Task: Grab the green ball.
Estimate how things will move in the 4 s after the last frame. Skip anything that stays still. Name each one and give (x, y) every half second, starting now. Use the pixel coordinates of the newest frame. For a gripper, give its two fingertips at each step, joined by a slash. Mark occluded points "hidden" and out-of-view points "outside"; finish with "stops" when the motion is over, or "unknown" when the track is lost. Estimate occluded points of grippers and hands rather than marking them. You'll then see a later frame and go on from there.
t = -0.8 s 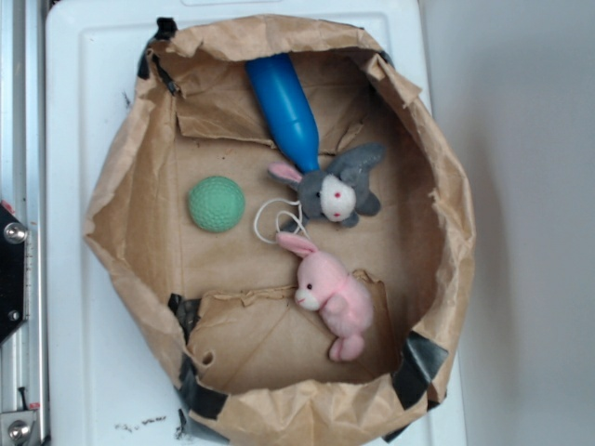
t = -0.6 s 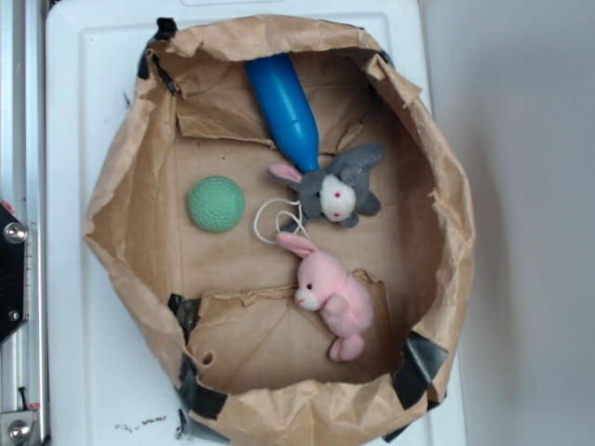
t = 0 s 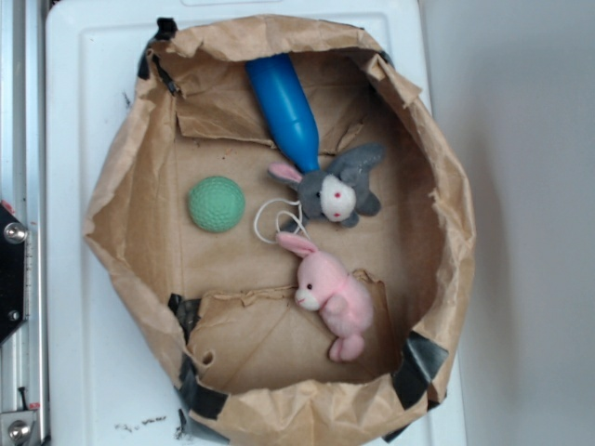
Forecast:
green ball: (217, 203) (217, 203) (217, 203) (217, 203) (217, 203) (217, 203) (218, 205) (220, 209) (194, 206)
robot gripper: outside (186, 209)/(172, 348) (211, 153)/(199, 288) (224, 125)/(213, 257) (225, 134)/(212, 255) (225, 145)/(211, 252) (227, 160)/(212, 246) (230, 182)/(217, 238) (205, 180)/(191, 234)

